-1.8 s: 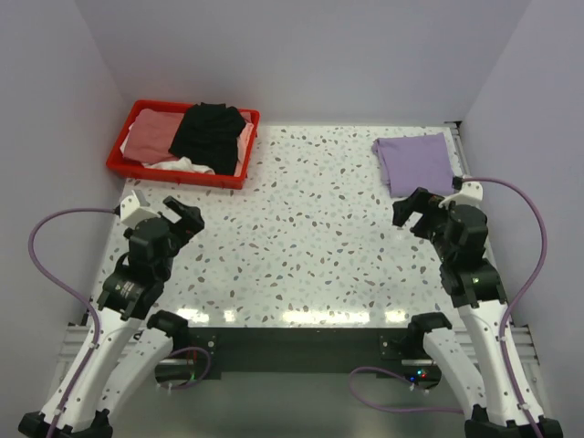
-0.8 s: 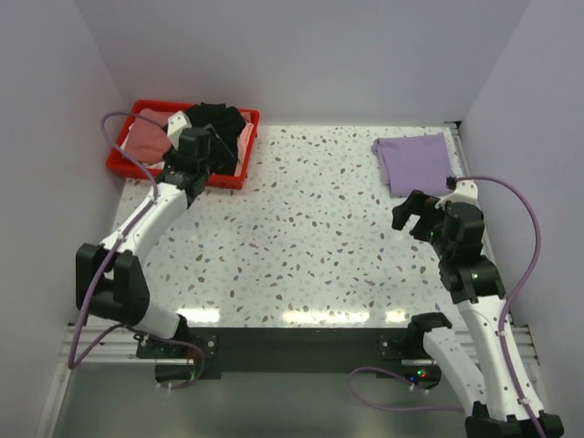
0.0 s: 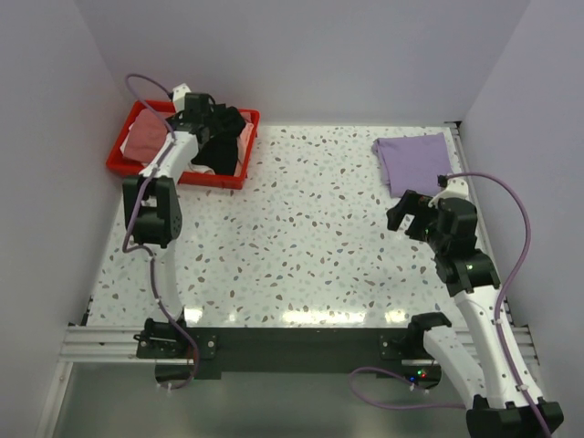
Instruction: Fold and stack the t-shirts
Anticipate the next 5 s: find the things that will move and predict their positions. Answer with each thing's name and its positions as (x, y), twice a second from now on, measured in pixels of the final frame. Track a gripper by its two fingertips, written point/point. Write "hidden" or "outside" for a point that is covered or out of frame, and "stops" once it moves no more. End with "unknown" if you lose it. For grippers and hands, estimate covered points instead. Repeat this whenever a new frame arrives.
black t-shirt: (209, 137) (210, 138) (207, 130) (255, 128) (319, 168) (320, 230) (309, 248) (309, 248) (309, 248) (308, 249) (302, 247)
robot's left gripper: (185, 141)/(211, 129) (197, 138)/(198, 137) (198, 116)/(199, 115) (241, 79)/(241, 79) (309, 109)/(309, 109) (296, 188)/(297, 188) (250, 207)/(267, 204) (230, 208)/(261, 201) (277, 222)/(304, 225) (272, 221)/(273, 221) (254, 220)/(255, 220)
robot's right gripper: (389, 211)/(420, 218) (389, 211)/(421, 218) (390, 211)/(421, 218) (390, 212)/(422, 218) (405, 210)/(438, 221) (425, 211)/(458, 229) (411, 214)/(444, 229) (380, 222)/(410, 229) (364, 234)/(390, 239) (363, 237)/(390, 242) (349, 251)/(376, 253)

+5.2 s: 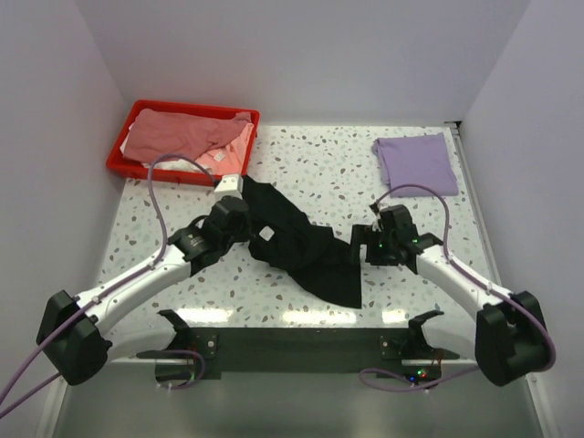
black t-shirt: (299, 245) (292, 245) (293, 233) (298, 213) (281, 210) (278, 232) (282, 238) (283, 237) (286, 236) (290, 234) (292, 233)
robot's left gripper: (247, 223)/(248, 223) (237, 223)/(237, 223) (228, 205)/(229, 205) (212, 164)/(212, 164) (149, 160)/(150, 159) (127, 172)/(128, 171) (177, 192)/(177, 192) (190, 190)/(191, 189) (187, 188)/(216, 174) (223, 237)/(254, 231) (223, 289)/(249, 282)
robot's right gripper: (346, 260)/(371, 260) (340, 258)/(359, 256) (357, 227)/(358, 227) (410, 183)/(410, 183) (454, 192)/(454, 192) (438, 214)/(439, 214) (406, 220)/(407, 220) (400, 207)/(401, 207) (385, 195)/(418, 201) (397, 195)/(431, 205) (394, 198)/(428, 207)

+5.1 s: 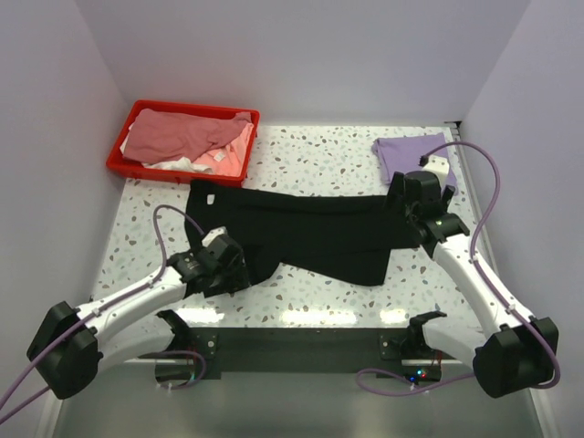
robot's left gripper: (224, 290)/(249, 284) (227, 293)/(245, 289) (233, 288)/(238, 287) (235, 286)/(236, 286) (211, 273)/(211, 273) (190, 251)/(190, 250) (191, 249)/(191, 248) (193, 249)/(193, 249) (193, 249)/(193, 249) (192, 243)/(192, 242) (167, 189)/(167, 189)
robot's right gripper: (394, 199)/(428, 207) (394, 199)/(428, 208) (394, 200)/(428, 209) (394, 201)/(428, 210) (394, 201)/(427, 211) (401, 232)/(433, 246) (394, 258)/(420, 271) (393, 263)/(409, 271) (392, 258)/(395, 259) (399, 254)/(400, 254) (436, 189)/(437, 189)

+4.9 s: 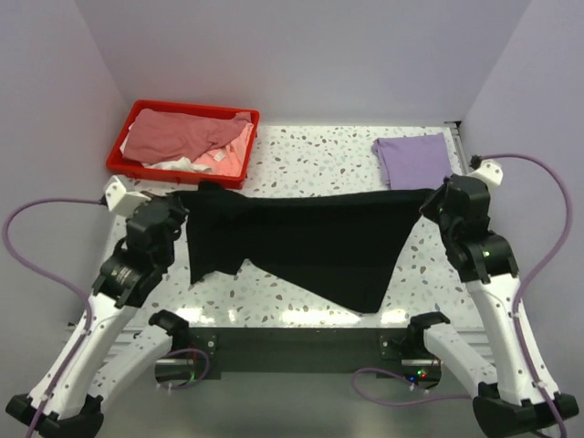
black t-shirt: (303, 239) (292, 215) (271, 216) (290, 238) (303, 274) (303, 271) (306, 267) (305, 268) (305, 272) (305, 279) (305, 282)
robot's left gripper: (174, 195)/(174, 195) (103, 145)/(103, 145) (1, 121)/(2, 121) (160, 84)/(161, 84) (236, 178)/(237, 178) (242, 160)/(242, 160) (244, 154)/(245, 154) (231, 180)/(231, 180) (228, 220)/(228, 220) (226, 234)/(226, 234) (223, 236)/(223, 236)
robot's right gripper: (430, 195)/(431, 195) (482, 162)/(483, 162) (543, 164)/(544, 164) (468, 156)/(468, 156) (410, 204)/(410, 204) (413, 188)/(414, 189) (414, 186)/(415, 186) (417, 192)/(418, 192) (421, 203)/(422, 203) (424, 210)/(425, 210) (426, 215)/(427, 215)

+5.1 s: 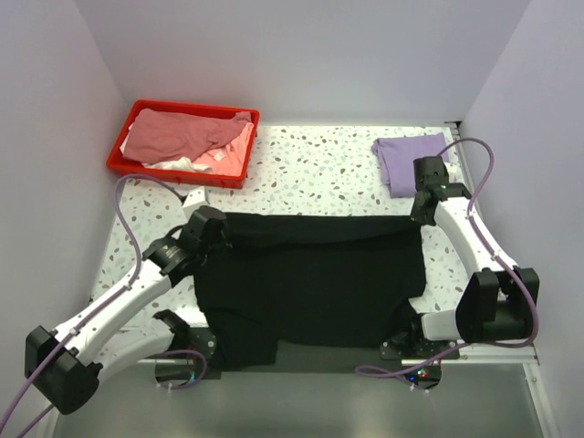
robot's left gripper: (223, 239)/(223, 239) (226, 241)/(226, 241) (230, 218)/(230, 218) (234, 217)/(234, 217) (234, 218)/(235, 218) (235, 222)/(235, 222) (234, 224)/(234, 223) (232, 220)/(232, 220) (231, 219)/(231, 219) (228, 212)/(229, 212) (228, 214)/(228, 214)
robot's right gripper: (425, 221)/(428, 222) (396, 219)/(429, 227) (310, 233)/(337, 223) (253, 272)/(269, 261) (250, 257)/(267, 252) (253, 251)/(263, 249) (258, 249)/(258, 249) (262, 248)/(262, 248) (255, 249)/(258, 248) (249, 247)/(261, 240) (251, 241)/(260, 236)

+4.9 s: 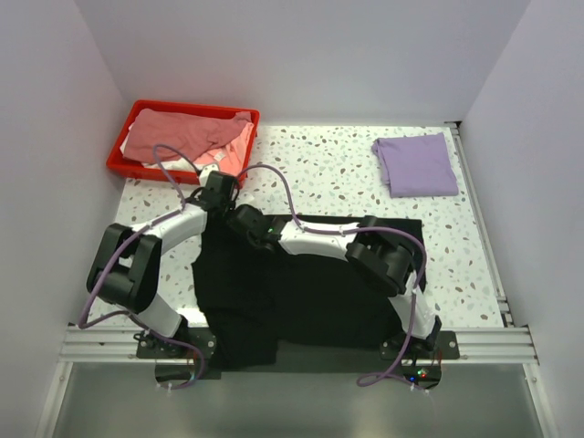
black t-shirt: (305, 282) (305, 282) (304, 281) (304, 280) (304, 281) (304, 282) (304, 282) (303, 282) (302, 283) (298, 276) (292, 264)
robot's left gripper: (228, 214)/(228, 214) (229, 214)/(229, 213) (232, 211)/(232, 211) (229, 206)/(230, 206) (227, 231)/(227, 230) (226, 251)/(226, 251) (221, 267)/(221, 267) (202, 268)/(232, 254) (222, 241)/(250, 229) (220, 233)/(248, 223) (213, 220)/(240, 209)
robot's right gripper: (251, 242)/(261, 237) (252, 239)/(259, 235) (259, 238)/(259, 237) (254, 236)/(254, 236) (261, 251)/(261, 251) (265, 263)/(265, 263) (269, 271)/(270, 270) (269, 283)/(291, 264) (328, 233)/(358, 229) (338, 233)/(368, 233) (331, 218)/(360, 218)

